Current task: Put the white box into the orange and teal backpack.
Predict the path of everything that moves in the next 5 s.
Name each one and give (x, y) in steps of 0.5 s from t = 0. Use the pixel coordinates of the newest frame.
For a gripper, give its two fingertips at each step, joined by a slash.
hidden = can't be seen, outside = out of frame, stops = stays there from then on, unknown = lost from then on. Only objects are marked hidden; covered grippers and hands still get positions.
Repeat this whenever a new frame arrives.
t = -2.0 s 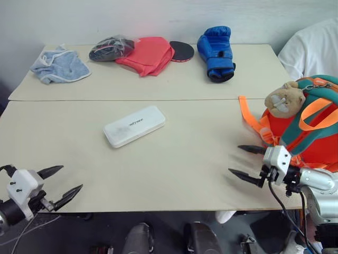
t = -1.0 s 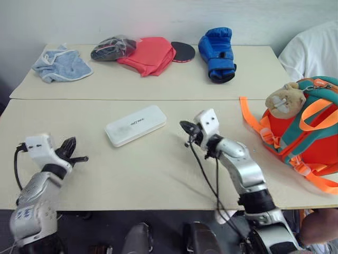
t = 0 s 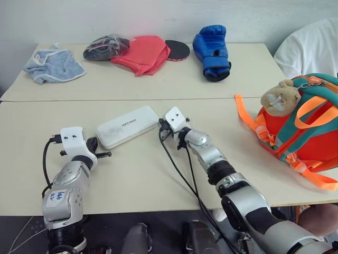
white box: (128, 126) (127, 127) (136, 136) (148, 148) (161, 160) (176, 164) (176, 164) (175, 161) (173, 158) (156, 159) (165, 145)
orange and teal backpack: (307, 123) (307, 123) (308, 125) (311, 127) (313, 129) (313, 129) (313, 129) (313, 129) (313, 129) (313, 129) (309, 125)
tan plush keychain: (281, 99) (281, 99) (284, 101) (287, 102) (290, 104) (290, 104) (290, 104) (290, 104) (290, 104) (288, 104) (283, 101)
left gripper: (95, 137)/(97, 138) (76, 148)/(78, 148) (90, 149)/(92, 150) (108, 154)/(109, 156) (126, 160)/(127, 162) (134, 162)/(141, 167) (129, 162)/(122, 167) (141, 159)/(135, 164) (154, 156)/(149, 160) (146, 163)/(143, 165) (154, 154)/(150, 157)
right gripper: (160, 119)/(160, 121) (165, 131)/(164, 133) (176, 133)/(175, 135) (186, 147)/(186, 149) (196, 161)/(196, 164) (218, 166)/(217, 167) (222, 166)/(221, 167) (222, 166)/(220, 169) (222, 166)/(220, 171) (252, 169)/(240, 181) (319, 148)/(289, 157)

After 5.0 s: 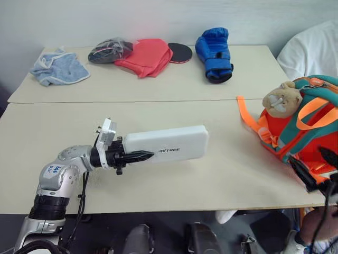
white box: (165, 145) (148, 130) (111, 106) (125, 108) (147, 107) hidden hidden hidden hidden hidden hidden
orange and teal backpack: (309, 125) (301, 119) (225, 112) (218, 118) (220, 116) (223, 115) (226, 117) (224, 118) (223, 120) (220, 117) (215, 117)
tan plush keychain: (283, 101) (273, 93) (170, 101) (171, 121) (177, 127) (178, 120) (182, 120) (180, 122) (180, 123) (184, 118) (158, 101)
left gripper: (154, 154)/(150, 157) (142, 139)/(139, 142) (110, 115)/(108, 119) (120, 120)/(117, 124) (138, 124)/(133, 128) (167, 112)/(162, 116) (198, 107)/(195, 111) (197, 100)/(195, 114) (148, 103)/(145, 129) (180, 108)/(179, 134) (154, 97)/(154, 106)
right gripper: (319, 148)/(289, 157) (256, 124)/(251, 126) (175, 143)/(172, 146) (185, 155)/(183, 158) (193, 151)/(191, 153) (195, 154)/(193, 156) (196, 156)/(193, 158) (194, 156)/(192, 158) (193, 155)/(191, 157) (193, 151)/(191, 153) (193, 150)/(191, 152)

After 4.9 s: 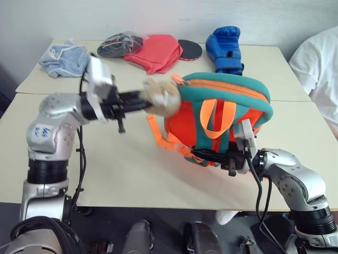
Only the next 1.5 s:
orange and teal backpack: (217, 116) (209, 117) (210, 116) (212, 115)
tan plush keychain: (162, 97) (142, 114) (145, 116) (149, 118)
left gripper: (158, 93)/(158, 103) (138, 110)/(139, 117) (117, 129)/(123, 142) (96, 148)/(107, 167)
right gripper: (193, 150)/(191, 152) (196, 149)/(194, 151) (225, 145)/(219, 156) (255, 141)/(244, 160)

